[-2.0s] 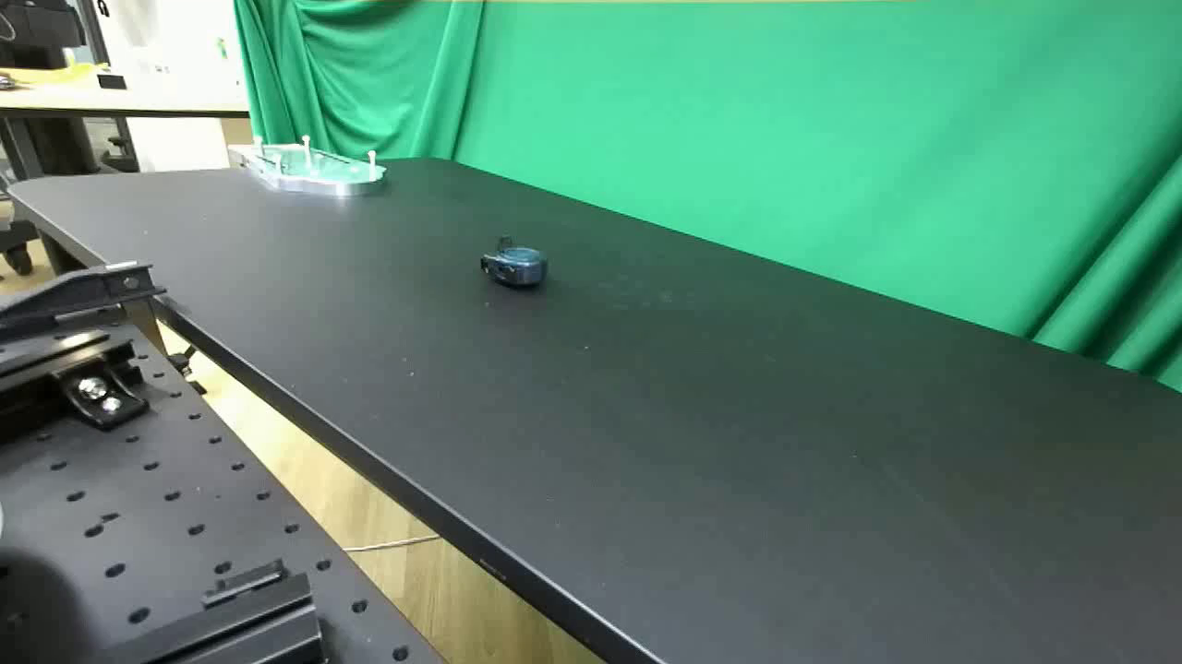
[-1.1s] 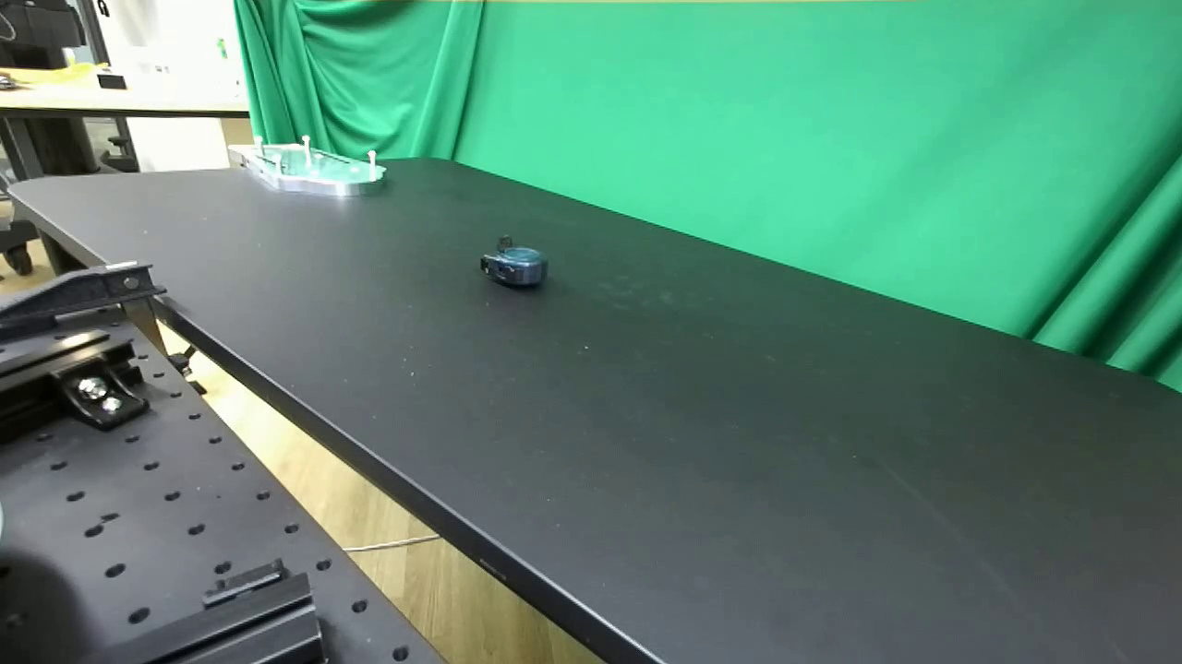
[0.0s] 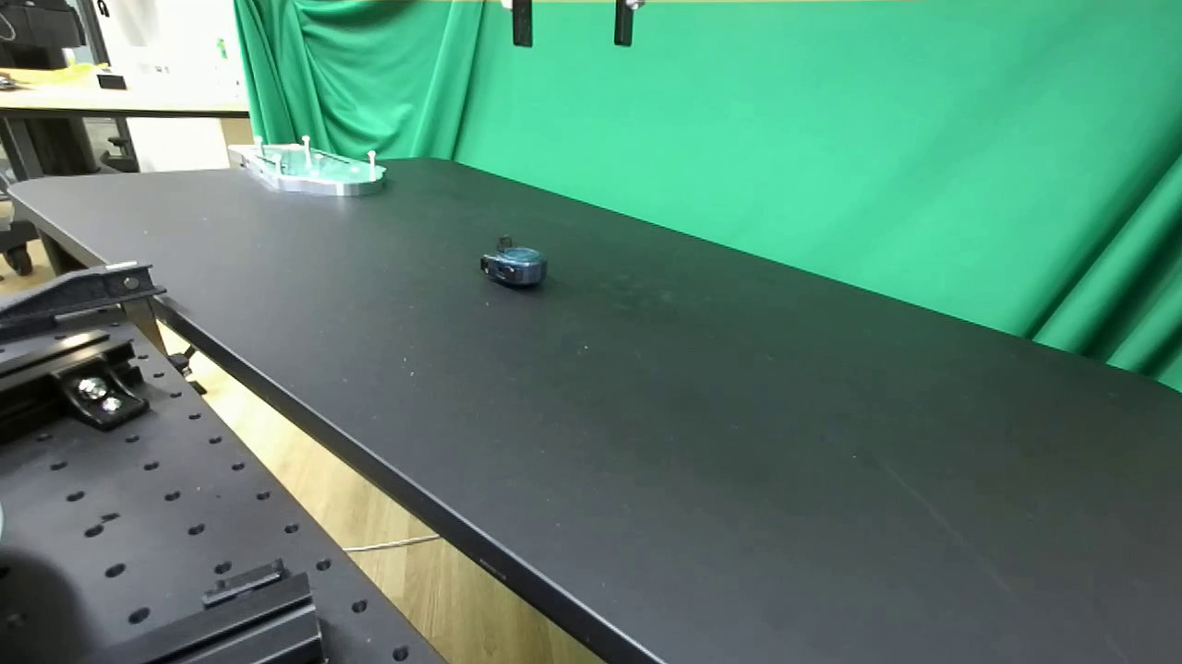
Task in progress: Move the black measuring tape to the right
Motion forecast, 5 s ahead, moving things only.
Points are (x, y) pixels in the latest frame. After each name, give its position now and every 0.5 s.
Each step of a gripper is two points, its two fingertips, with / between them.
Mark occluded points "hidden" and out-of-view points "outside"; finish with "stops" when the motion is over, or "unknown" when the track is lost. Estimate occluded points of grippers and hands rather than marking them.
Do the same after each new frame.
gripper: (623, 43)/(530, 43) (620, 68)/(532, 65) (618, 131)/(543, 121) (600, 200)/(535, 182) (553, 234)/(496, 211) (539, 238)/(485, 215) (541, 245)/(488, 222) (527, 250)/(472, 227) (518, 247)/(461, 224) (544, 244)/(486, 221) (560, 250)/(500, 226)

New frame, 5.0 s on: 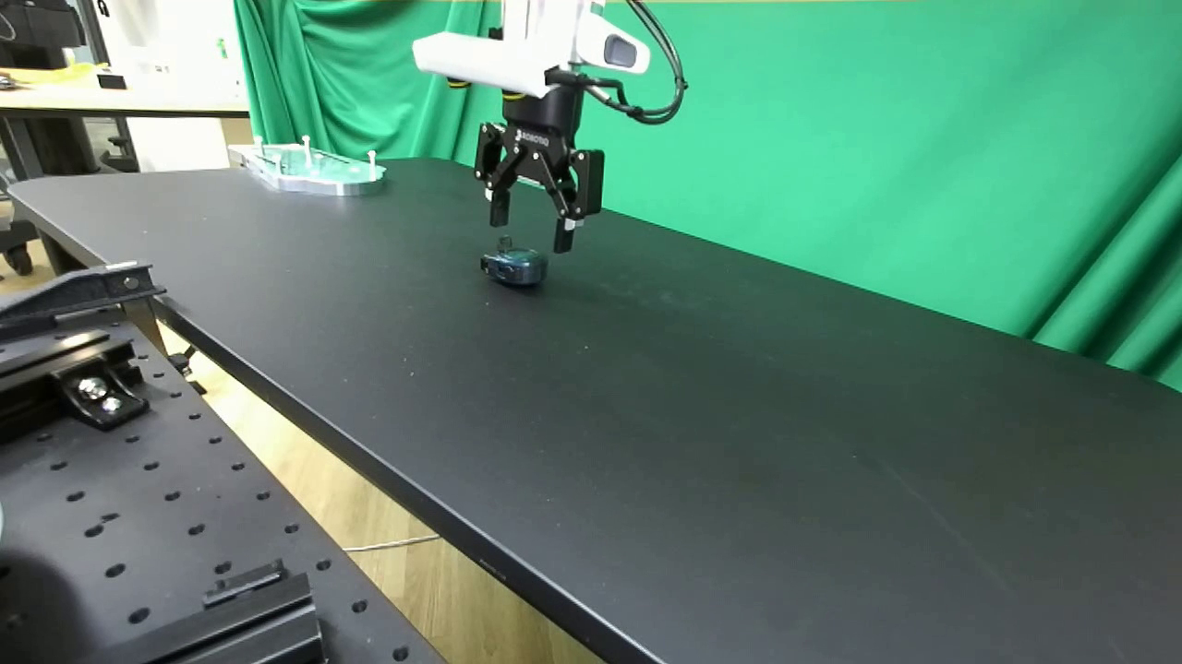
black measuring tape: (515, 266) (515, 266) (515, 266) (511, 264) (515, 254) (546, 247) (593, 254) (613, 284) (607, 317) (597, 333) (587, 326)
gripper: (560, 250)/(500, 226) (557, 257)/(496, 233) (559, 269)/(499, 246) (538, 278)/(493, 260) (535, 272)/(493, 256) (576, 253)/(533, 236) (628, 273)/(587, 247) (649, 306)/(612, 270) (625, 361)/(592, 321) (630, 363)/(589, 315) (603, 322)/(553, 276)

